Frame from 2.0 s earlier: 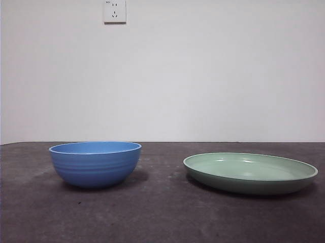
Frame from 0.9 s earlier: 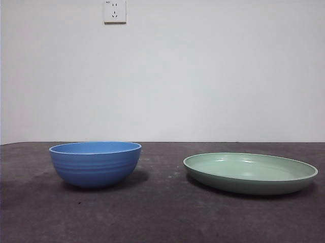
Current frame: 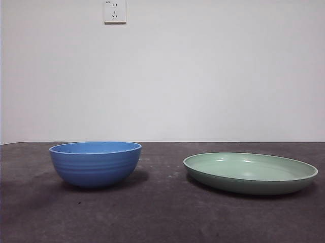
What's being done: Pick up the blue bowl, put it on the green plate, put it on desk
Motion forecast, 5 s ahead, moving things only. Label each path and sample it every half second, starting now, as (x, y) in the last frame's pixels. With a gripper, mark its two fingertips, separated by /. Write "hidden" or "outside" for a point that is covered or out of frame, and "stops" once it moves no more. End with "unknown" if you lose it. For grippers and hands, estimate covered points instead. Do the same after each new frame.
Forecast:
blue bowl: (95, 164) (95, 164) (95, 164) (95, 164) (95, 164) (95, 164) (95, 164) (92, 164) (99, 158) (145, 111) (194, 100)
left gripper: outside outside (7, 60)/(43, 31) (38, 106)/(76, 95) (46, 145)/(83, 138) (48, 154)/(77, 149) (51, 156)/(67, 153) (53, 156)/(62, 154) (62, 148)/(68, 146) (107, 105)/(113, 103) (156, 97)/(161, 94)

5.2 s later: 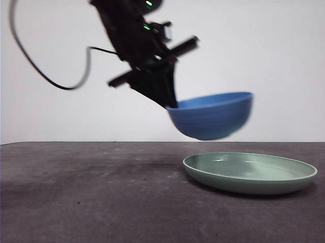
blue bowl: (210, 116) (239, 155) (247, 160) (248, 160) (248, 160) (248, 160) (248, 160) (248, 160) (248, 160) (243, 149) (231, 123)
green plate: (250, 174) (250, 174) (250, 174) (251, 174) (251, 174) (251, 174) (251, 174) (251, 174) (251, 174) (247, 163) (235, 138)
left gripper: (172, 111)/(177, 109) (198, 147)/(203, 146) (195, 148)/(211, 143) (182, 68)/(200, 59) (134, 17)/(152, 3) (100, 66)/(117, 43) (104, 64)/(121, 40) stops
right gripper: outside outside outside outside outside outside outside (306, 122)/(324, 130) (296, 163)/(317, 169) (294, 160)/(304, 163) (281, 130)/(287, 132)

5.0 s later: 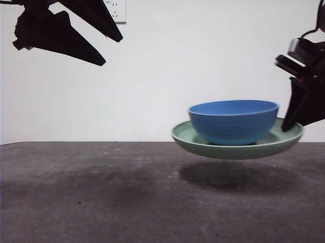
blue bowl: (234, 123) (172, 120) (155, 153) (159, 158) stops
green plate: (238, 138) (173, 136) (157, 168) (160, 171) stops
left gripper: (104, 64)/(121, 40) (104, 64)/(121, 40) (104, 64)/(121, 40) (104, 64)/(121, 40) (104, 64)/(121, 40) (104, 64)/(121, 40) (104, 64)/(121, 40) (106, 60)/(118, 44) (110, 54)/(114, 49) (101, 35)/(105, 31) (84, 3)/(89, 1)
right gripper: (284, 130)/(290, 132) (223, 128)/(229, 131) (206, 158)/(212, 160) (210, 155)/(220, 159) (218, 103)/(239, 113) (247, 46)/(266, 63) (267, 34)/(286, 58) (270, 38)/(283, 54) (275, 44)/(279, 49) stops

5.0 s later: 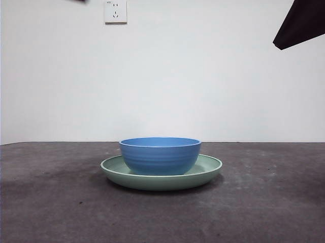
right gripper: (275, 44)/(279, 49) (275, 44)/(279, 49) (275, 44)/(279, 49) (275, 44)/(279, 49) (275, 44)/(279, 49) (275, 44)/(279, 49) (275, 44)/(279, 49) (279, 42)/(283, 47) (304, 10)/(308, 15) outside outside

